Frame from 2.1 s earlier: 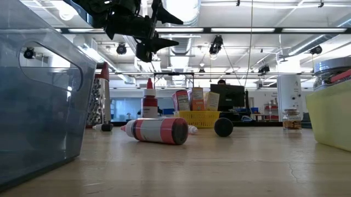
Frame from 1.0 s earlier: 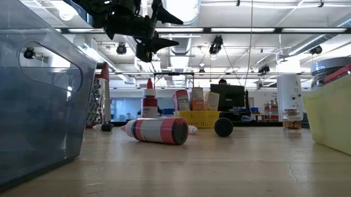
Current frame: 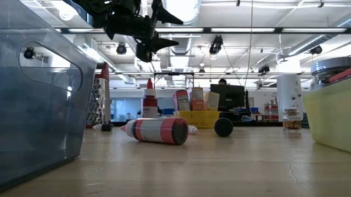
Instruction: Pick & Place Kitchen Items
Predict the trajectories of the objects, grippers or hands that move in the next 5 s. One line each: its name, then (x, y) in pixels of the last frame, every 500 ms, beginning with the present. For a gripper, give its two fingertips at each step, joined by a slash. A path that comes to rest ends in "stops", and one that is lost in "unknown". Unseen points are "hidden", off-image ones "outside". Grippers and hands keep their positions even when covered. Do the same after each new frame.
robot's left gripper: (179, 43)/(184, 25) (179, 43)/(184, 25) (179, 43)/(184, 25) (179, 43)/(184, 25) (179, 43)/(184, 25) (179, 43)/(184, 25) (179, 44)/(184, 25) (180, 44)/(184, 25) (180, 41)/(184, 24) (160, 4)/(177, 4) (171, 33)/(173, 6)
robot's right gripper: outside outside (288, 15)/(286, 17) (270, 9)/(270, 9) (294, 13)/(294, 13) (311, 9)/(311, 9) stops

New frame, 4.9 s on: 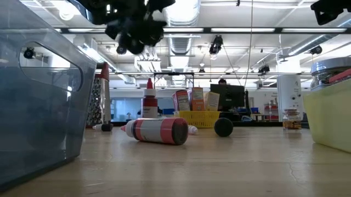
robot's left gripper: (167, 22)/(176, 3) (174, 57)/(165, 66) (174, 59)/(164, 72) (170, 67)/(171, 60) (171, 66)/(174, 56) (154, 74)/(158, 67) (125, 83)/(123, 78) (113, 93)/(110, 88) (111, 102)/(107, 102) (126, 114)/(130, 113) (130, 119)/(135, 120)
robot's right gripper: (313, 8)/(313, 8) (313, 8)/(313, 8) (312, 7)/(312, 7) (313, 7)/(313, 7) (313, 6)/(313, 6) outside outside (255, 36)/(255, 36) (234, 27)/(234, 28) (218, 39)/(220, 43) (218, 39)/(220, 42)

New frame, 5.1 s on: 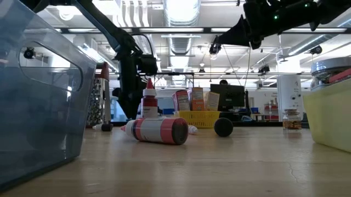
small orange bottle with white cap: hidden hidden hidden hidden hidden hidden (130, 105) (138, 66) (146, 26) (143, 11) (149, 11)
robot's left gripper: (129, 119)/(133, 120) (129, 123)/(133, 124) (128, 128)/(133, 130) (129, 129)/(132, 129) (130, 129)/(131, 129) (130, 129)/(131, 129) (125, 110)/(126, 109) (137, 60)/(138, 56) (141, 33)/(141, 28) (137, 18)/(136, 12) (144, 18)/(144, 11)
robot's right gripper: (218, 39)/(220, 42) (219, 40)/(220, 42) (218, 40)/(221, 43) (219, 41)/(220, 43) (219, 42)/(220, 42) (219, 42)/(220, 43) (219, 41)/(220, 43) (213, 26)/(212, 28) (182, 14)/(178, 20) (166, 7)/(163, 10) (164, 4)/(161, 8)

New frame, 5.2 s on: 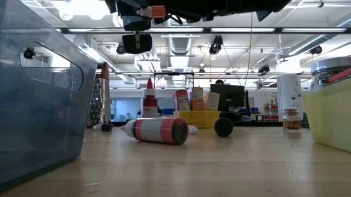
small orange bottle with white cap: (152, 11) (156, 5) (157, 7) (159, 7) (160, 8) (166, 13) (191, 15) hidden hidden hidden hidden
robot's left gripper: (146, 17)/(146, 10) (151, 12)/(151, 5) (151, 13)/(151, 6) (153, 13)/(152, 6) (154, 12)/(154, 5) (161, 23)/outside (171, 22)/(169, 6) (180, 9)/outside (210, 8)/(213, 0) outside outside
robot's right gripper: (164, 5)/(161, 8) (165, 6)/(162, 8) (164, 2)/(162, 5) (164, 3)/(162, 4) (164, 3)/(162, 5) (171, 6)/(169, 8) (194, 14)/(192, 15) outside stops

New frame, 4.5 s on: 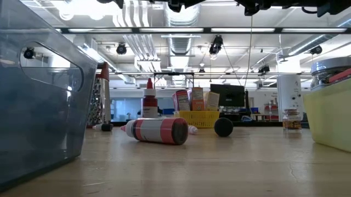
small orange bottle with white cap: hidden hidden hidden hidden hidden (203, 2) (159, 11) (120, 3) hidden (77, 1) (57, 3)
robot's left gripper: outside outside outside outside outside outside (157, 16)/(157, 14) (120, 3)/outside outside outside outside
robot's right gripper: outside outside outside outside outside outside/(228, 0) (251, 17)/(253, 22) (252, 15)/(255, 20) stops

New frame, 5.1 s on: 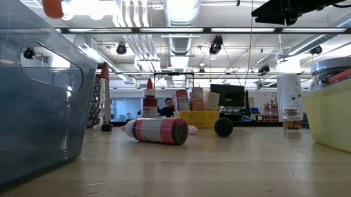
small orange bottle with white cap: (52, 4) (32, 5) hidden hidden hidden hidden hidden hidden hidden hidden hidden
robot's left gripper: outside (29, 10)/(15, 5) outside outside outside outside outside outside outside outside outside

